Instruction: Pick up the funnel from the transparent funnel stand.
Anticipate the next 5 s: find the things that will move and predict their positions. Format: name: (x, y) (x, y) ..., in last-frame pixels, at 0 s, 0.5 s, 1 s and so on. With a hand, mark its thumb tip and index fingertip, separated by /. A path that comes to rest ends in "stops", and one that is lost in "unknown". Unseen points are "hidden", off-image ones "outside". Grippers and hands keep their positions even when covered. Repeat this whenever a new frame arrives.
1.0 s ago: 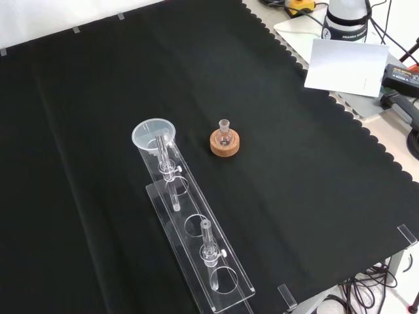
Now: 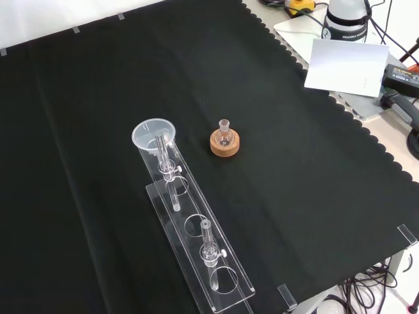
white five-fingered robot hand: outside outside outside (177, 41)/(120, 31) (179, 59)/(119, 51) (181, 88)/(118, 83) (184, 105)/(118, 103) (186, 119)/(119, 121) (185, 130)/(118, 134) (184, 137)/(118, 141) (186, 141)/(123, 145)

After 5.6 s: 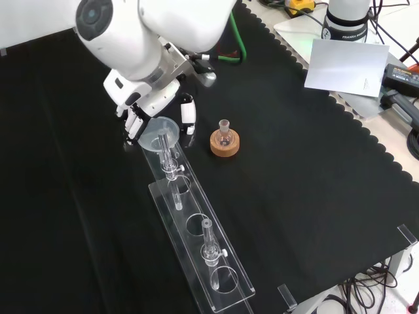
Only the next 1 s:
translucent plastic funnel: (158, 135) (158, 115) (169, 87)
white five-fingered robot hand: (187, 145)/(128, 148) (186, 129)/(127, 125) (197, 103)/(136, 92)

